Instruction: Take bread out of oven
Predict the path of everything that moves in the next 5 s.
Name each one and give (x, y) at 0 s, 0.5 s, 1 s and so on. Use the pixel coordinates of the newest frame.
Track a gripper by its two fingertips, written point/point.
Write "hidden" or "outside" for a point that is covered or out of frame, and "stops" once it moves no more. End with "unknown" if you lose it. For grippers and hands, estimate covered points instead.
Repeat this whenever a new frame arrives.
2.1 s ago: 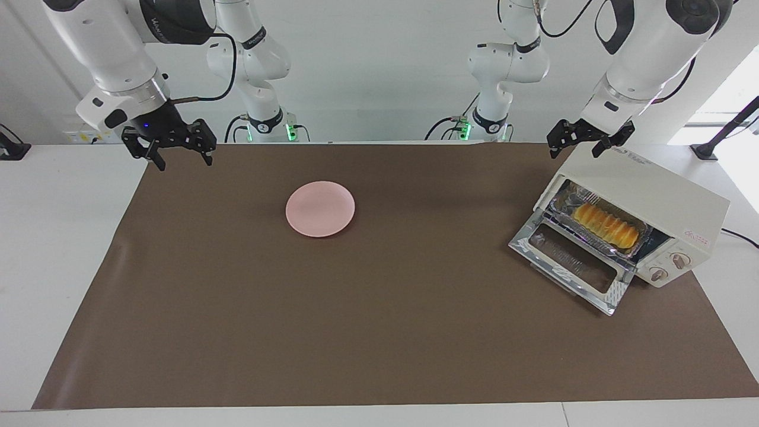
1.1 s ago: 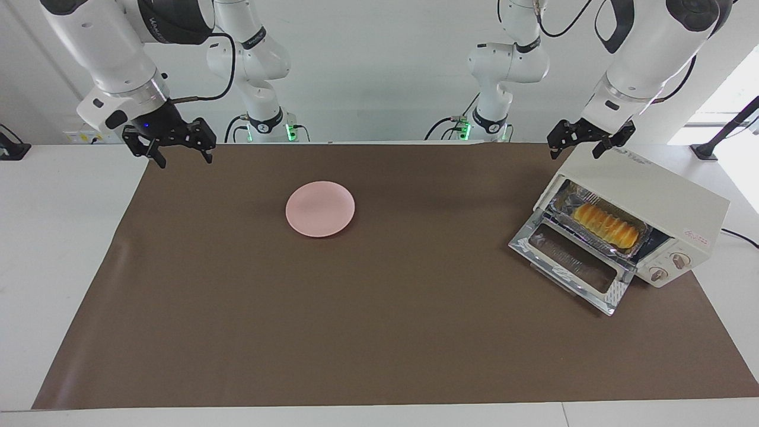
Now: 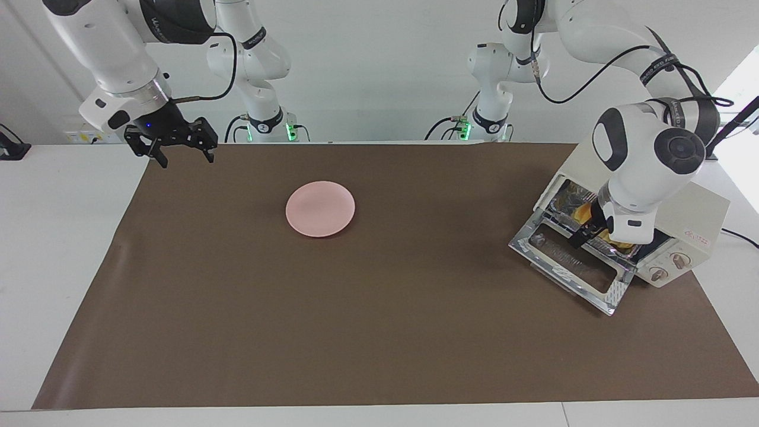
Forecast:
ridged yellow bread loaf: (606, 225) (606, 225) (606, 225) (604, 244) (512, 250) (458, 240) (438, 240) (429, 243) stops
aluminium foil tray: (599, 222) (599, 222) (599, 222) (597, 239) (510, 242) (459, 231) (439, 232) (428, 235) stops
robot's left gripper: (576, 245)/(601, 223) (565, 244)/(586, 222) (566, 241)/(576, 231) (569, 241)/(569, 241) (479, 240)/(479, 240) (425, 225)/(426, 225) (407, 226)/(419, 225) (448, 228)/(481, 219) (545, 187)/(579, 179) (548, 164)/(582, 157) (546, 158)/(580, 152)
robot's right gripper: (166, 164)/(209, 159) (166, 164)/(209, 159) (166, 164)/(209, 159) (167, 163)/(209, 158) (159, 162)/(202, 159) (157, 162)/(200, 159) (158, 162)/(200, 158) (172, 162)/(214, 158) (256, 185)/(295, 185) (327, 212)/(362, 214) (376, 240)/(409, 246)

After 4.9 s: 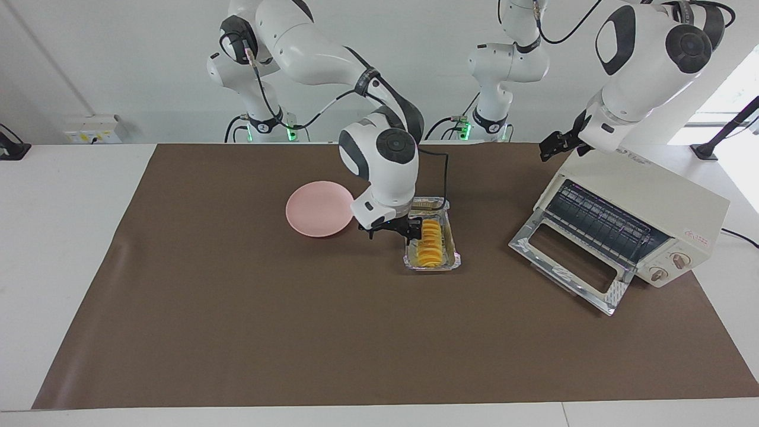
ridged yellow bread loaf: (429, 243) (429, 243) (429, 243) (429, 243) (387, 256) (315, 285) (286, 297) (280, 303) stops
aluminium foil tray: (428, 235) (428, 235) (428, 235) (429, 236) (388, 246) (314, 275) (283, 288) (276, 294) stops
robot's right gripper: (372, 237)/(406, 244) (390, 246)/(422, 250) (398, 252)/(412, 253) (405, 254)/(406, 254) (368, 259)/(369, 259) (281, 294)/(282, 294) (251, 312)/(252, 312) (248, 314)/(251, 314) (233, 295)/(264, 294) (253, 297)/(290, 296) (258, 303)/(292, 303)

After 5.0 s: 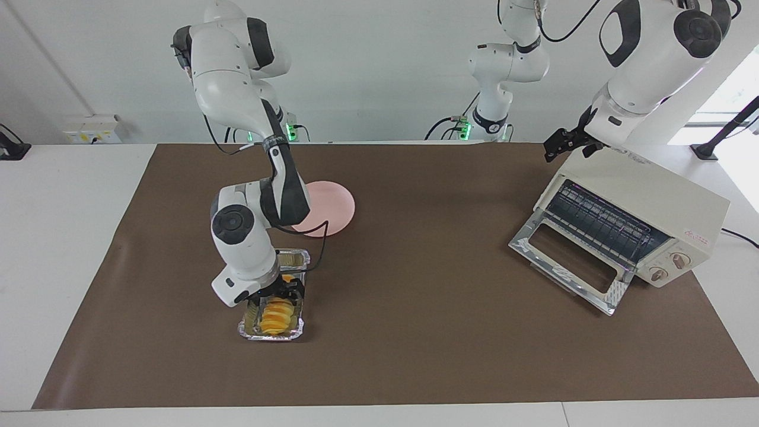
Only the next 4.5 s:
ridged yellow bread loaf: (280, 304) (283, 304) (280, 298) (282, 274) (296, 230) (320, 208) stops
robot's right gripper: (258, 303)/(292, 303) (277, 304)/(286, 304) (276, 298)/(280, 298) (270, 273)/(275, 273) (307, 212)/(311, 213) (320, 206)/(323, 206) (315, 208)/(324, 208) (279, 204)/(313, 205) (197, 182)/(236, 179) (167, 157)/(209, 155)

